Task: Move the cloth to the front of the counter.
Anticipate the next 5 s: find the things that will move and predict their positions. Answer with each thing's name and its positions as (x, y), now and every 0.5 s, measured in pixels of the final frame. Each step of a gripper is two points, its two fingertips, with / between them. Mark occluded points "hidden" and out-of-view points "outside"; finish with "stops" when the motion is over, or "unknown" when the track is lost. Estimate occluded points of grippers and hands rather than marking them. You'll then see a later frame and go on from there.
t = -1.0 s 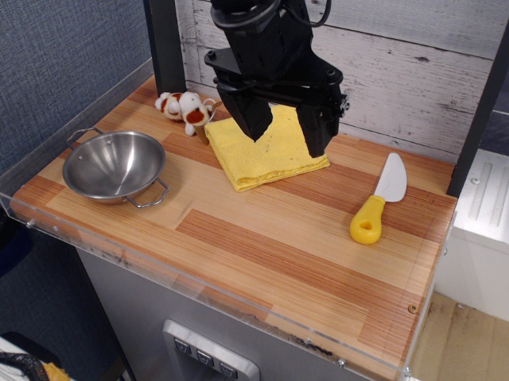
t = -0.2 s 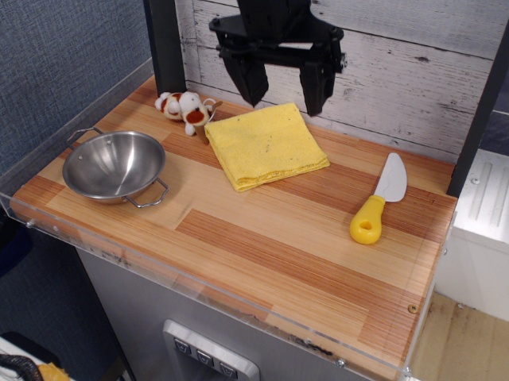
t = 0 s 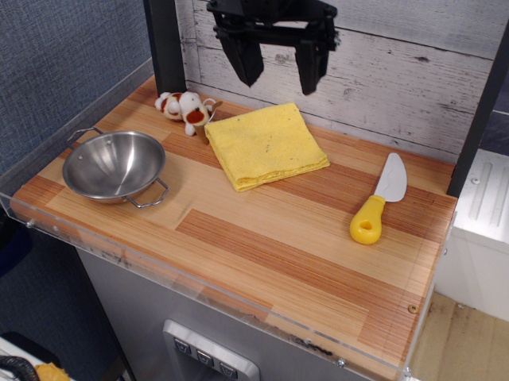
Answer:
yellow folded cloth: (266, 146) (266, 146) (266, 146) (266, 146) (266, 146) (266, 149) (266, 153) (258, 180) (254, 212) (255, 223) (256, 235)
black robot gripper: (249, 87)/(307, 94) (246, 74)/(299, 78) (242, 78)/(289, 84) (247, 105)/(292, 114) (251, 125)/(296, 135) (263, 140)/(306, 153) (265, 147)/(306, 164) (258, 171)/(300, 192) (257, 199)/(299, 225) (261, 210)/(303, 240) (265, 221)/(308, 254)

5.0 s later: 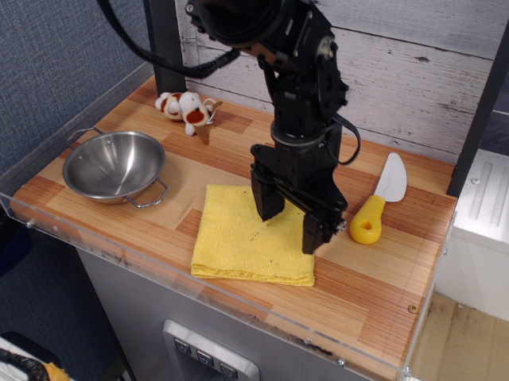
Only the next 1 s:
black robot gripper: (265, 221)/(308, 254) (262, 169)/(311, 196) (262, 112)/(318, 137)

